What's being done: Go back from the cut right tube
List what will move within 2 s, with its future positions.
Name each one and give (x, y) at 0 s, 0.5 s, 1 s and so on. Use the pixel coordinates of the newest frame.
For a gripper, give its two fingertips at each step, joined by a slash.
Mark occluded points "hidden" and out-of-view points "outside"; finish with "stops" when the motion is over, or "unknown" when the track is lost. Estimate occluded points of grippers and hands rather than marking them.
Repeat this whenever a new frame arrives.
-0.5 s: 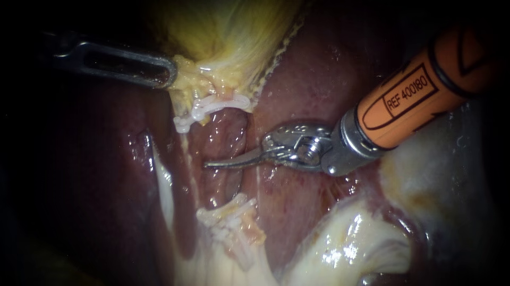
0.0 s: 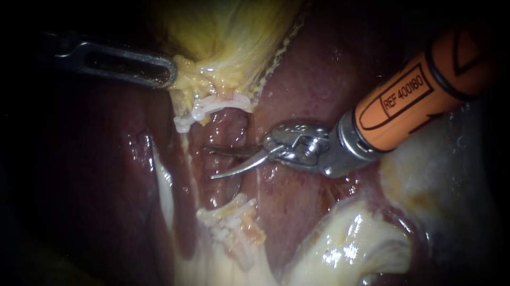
yellow-green gallbladder with white clips: (222, 49) (222, 49) (222, 49) (227, 52) (233, 56)
left gripper: (175, 71)/(173, 78) (175, 72)/(173, 79) (176, 73)/(174, 79) (189, 83)/(186, 91) (210, 98)/(206, 105)
right gripper: (205, 149)/(211, 178) (249, 151)/(257, 190) (314, 141)/(316, 187) (314, 144)/(314, 191) (314, 144)/(313, 190)

